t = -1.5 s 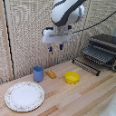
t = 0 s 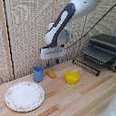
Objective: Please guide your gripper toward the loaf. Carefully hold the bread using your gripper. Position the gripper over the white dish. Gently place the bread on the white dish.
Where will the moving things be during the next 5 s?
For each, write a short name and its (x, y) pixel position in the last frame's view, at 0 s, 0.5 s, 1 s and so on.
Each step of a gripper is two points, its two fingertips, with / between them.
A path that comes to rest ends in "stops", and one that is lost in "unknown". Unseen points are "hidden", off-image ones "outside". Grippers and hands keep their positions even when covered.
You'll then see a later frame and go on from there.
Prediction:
small golden bread loaf: (51, 74) (51, 74) (52, 74) (53, 74) (54, 74) (54, 69) (54, 59) (50, 50) (40, 55) (30, 70) (25, 90)
gripper: (58, 63)/(49, 65) (57, 67)/(48, 69) (57, 71)/(48, 73) (59, 73)/(50, 75) (58, 74)/(51, 75) (56, 71)/(51, 72) (56, 58)/(51, 59) (52, 50)/(45, 50) (43, 53)/(36, 54) (32, 67)/(24, 69) (24, 89)/(15, 92)

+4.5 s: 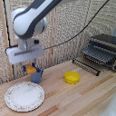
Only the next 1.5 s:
small golden bread loaf: (30, 70) (25, 90) (25, 95) (26, 94)
gripper: (32, 67)/(24, 69) (24, 89)/(15, 92) (26, 94)/(18, 98) (27, 93)/(19, 97)

